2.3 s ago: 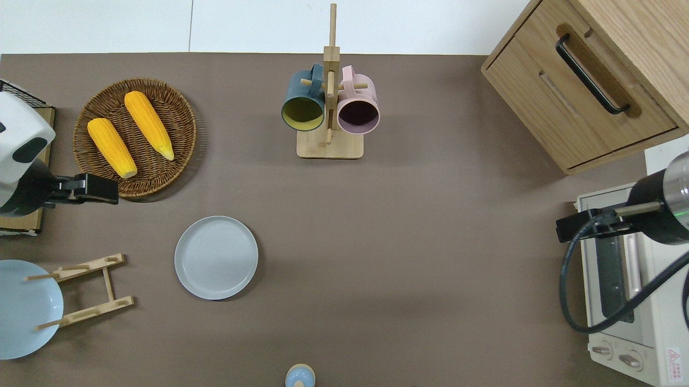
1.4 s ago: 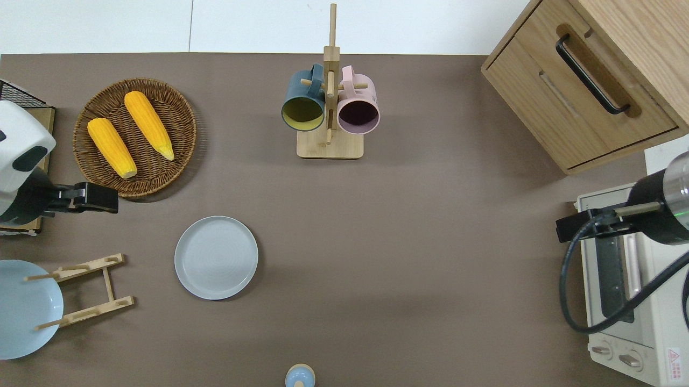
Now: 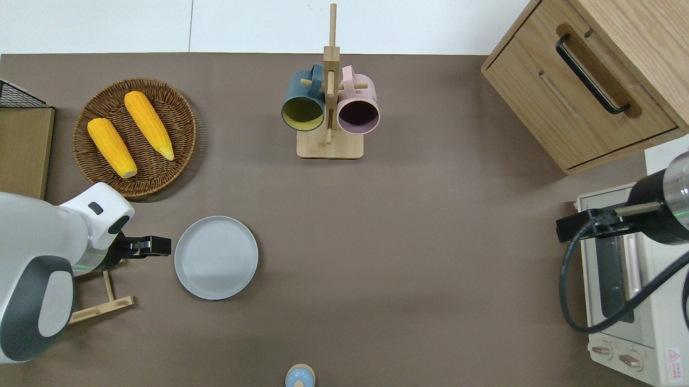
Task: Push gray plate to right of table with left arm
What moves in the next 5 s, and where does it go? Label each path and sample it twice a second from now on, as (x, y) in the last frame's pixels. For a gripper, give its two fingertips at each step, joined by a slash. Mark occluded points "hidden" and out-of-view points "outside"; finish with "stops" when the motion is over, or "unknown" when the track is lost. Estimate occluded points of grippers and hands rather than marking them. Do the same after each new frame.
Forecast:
gray plate: (216, 257) (216, 257) (216, 257) (216, 257) (216, 257) (216, 257) (216, 257) (217, 258) (217, 258) (224, 258) (244, 258)
robot's left gripper: (165, 251)/(119, 255) (174, 257)/(130, 261) (182, 260)/(141, 265) (188, 262)/(149, 267) (193, 263)/(154, 267) (196, 263)/(157, 267) (192, 264)/(168, 266) (181, 264)/(180, 264) (181, 264)/(181, 264) (186, 263)/(185, 263) (208, 264)/(207, 264)

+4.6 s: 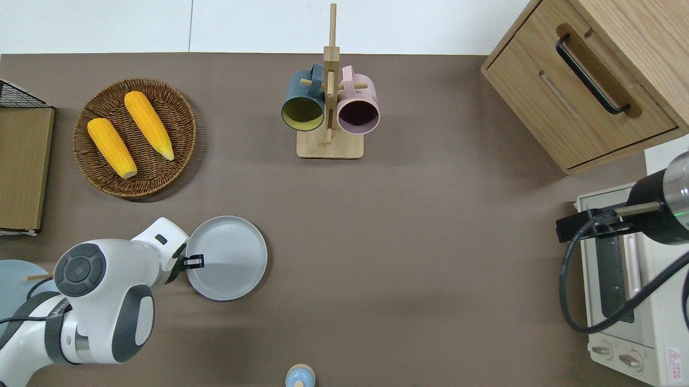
gray plate: (226, 258) (248, 258) (270, 260) (299, 263) (325, 264) (349, 263) (374, 262) (394, 262) (404, 261) (411, 262) (412, 262)
robot's left gripper: (189, 263)/(189, 263) (212, 264)/(211, 264) (232, 267)/(231, 267) (259, 270)/(258, 270) (284, 272)/(284, 272) (307, 272)/(306, 272) (336, 273)/(336, 274) (356, 275)/(356, 275) (366, 275)/(365, 275) (373, 275)/(372, 275) (376, 273)/(369, 276)

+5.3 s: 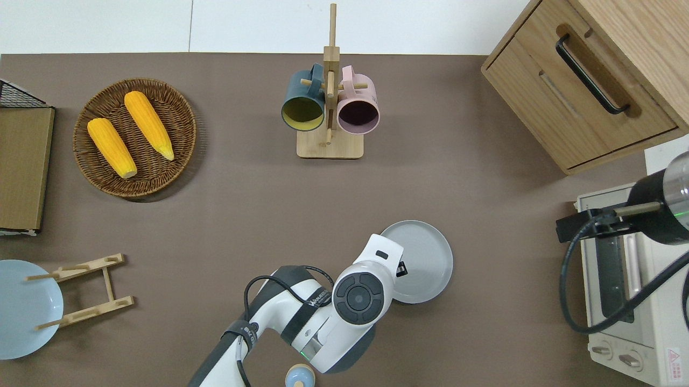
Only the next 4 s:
robot's left gripper: (384, 270)/(362, 278) (387, 265)/(352, 278) (367, 251)/(331, 263) (340, 246)/(301, 254) (278, 238)/(236, 244) (217, 239)/(172, 241) (158, 235)/(110, 235) (118, 238)/(64, 235) (99, 234)/(41, 231)

